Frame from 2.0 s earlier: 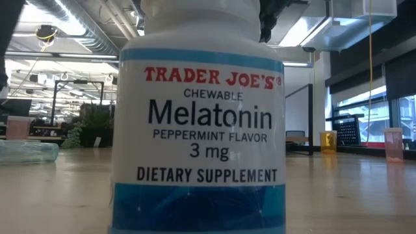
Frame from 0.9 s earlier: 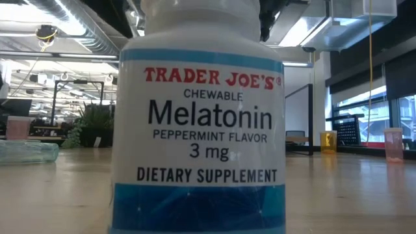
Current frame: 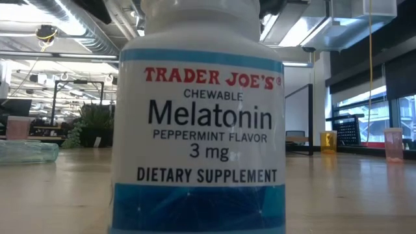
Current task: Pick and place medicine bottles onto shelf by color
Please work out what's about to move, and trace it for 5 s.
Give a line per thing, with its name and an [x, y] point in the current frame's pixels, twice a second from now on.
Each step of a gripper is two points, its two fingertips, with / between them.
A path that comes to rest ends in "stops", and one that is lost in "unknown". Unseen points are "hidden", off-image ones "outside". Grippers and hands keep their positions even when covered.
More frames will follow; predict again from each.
robot's right gripper: [234, 9]/[228, 27] [254, 10]/[244, 30] [218, 52]/[209, 60] [205, 95]/[197, 97] [203, 113]/[195, 113] [201, 118]/[193, 117] [200, 122]/[192, 121] [198, 121]/[194, 120] [195, 120]/[191, 119] [200, 93]/[197, 93] [219, 74]/[218, 76]

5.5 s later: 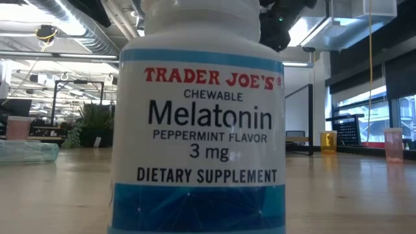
robot's left gripper: [109, 25]/[98, 12] [111, 27]/[103, 14] [115, 31]/[109, 20] stops
robot's right gripper: [244, 72]/[243, 73] [245, 75]/[249, 76] [245, 95]/[249, 96] [244, 105]/[248, 105] [248, 112]/[252, 111] [247, 111]/[251, 111] [244, 115]/[247, 114] [243, 115]/[248, 114] [244, 117]/[250, 116] [243, 116]/[249, 115] [246, 106]/[252, 105]

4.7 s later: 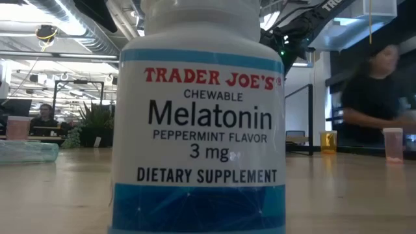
pink pill bottle with white cap: [18, 129] [18, 129] [18, 129] [18, 129] [18, 129] [18, 129] [18, 129] [18, 129] [18, 129] [18, 129] [44, 110]
robot's left gripper: [115, 31]/[109, 19] [115, 31]/[109, 20] [109, 36]/[105, 24] [94, 38]/[91, 25] [59, 50]/[59, 41] [33, 80]/[33, 80] [27, 106]/[29, 110] [30, 113]/[35, 116] [23, 120]/[27, 124] [17, 121]/[20, 124] [19, 122]/[21, 124]
robot's right gripper: [244, 115]/[250, 114] [247, 100]/[254, 100] [241, 57]/[246, 59] [241, 9]/[240, 17] outside outside outside outside outside stops

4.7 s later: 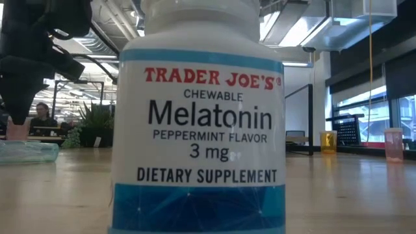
pink pill bottle with white cap: [18, 129] [61, 98] [105, 66] hidden hidden hidden hidden hidden hidden hidden hidden
robot's left gripper: [16, 122]/[18, 125] [21, 121]/[22, 122] [101, 57]/[102, 53] [174, 26]/[175, 24] [204, 50]/[203, 50] [212, 95]/[209, 96] [219, 101]/[216, 102] [222, 102]/[220, 103] [220, 111]/[217, 113] stops
robot's right gripper: outside outside outside outside outside [270, 17]/[277, 20] [272, 27]/[279, 27] [272, 27]/[279, 27] [272, 27]/[279, 27] [271, 28]/[278, 30] [272, 29]/[278, 33]

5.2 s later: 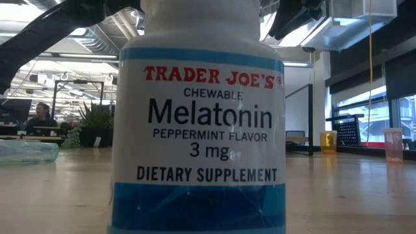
robot's left gripper: [219, 114]/[217, 115] [219, 114]/[217, 115] [219, 114]/[217, 115] [222, 113]/[219, 115] [222, 113]/[218, 115] [223, 113]/[219, 115] [223, 113]/[220, 115] [222, 113]/[218, 115] [223, 112]/[218, 115] [222, 103]/[216, 106] [196, 81]/[194, 79]

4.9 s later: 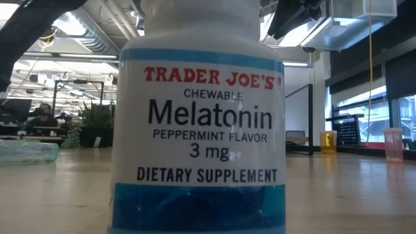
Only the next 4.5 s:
robot's left gripper: [199, 86]/[196, 85] [186, 60]/[184, 56] [159, 31]/[157, 24] [104, 31]/[101, 22] [86, 43]/[80, 38] [95, 41]/[91, 36] [104, 38]/[100, 32] [152, 23]/[149, 13] [157, 21]/[155, 10] [158, 21]/[156, 10]
robot's right gripper: [270, 27]/[276, 31] [270, 27]/[276, 32] [269, 27]/[275, 31] [266, 24]/[272, 29] [281, 1]/[276, 17] outside outside outside outside outside

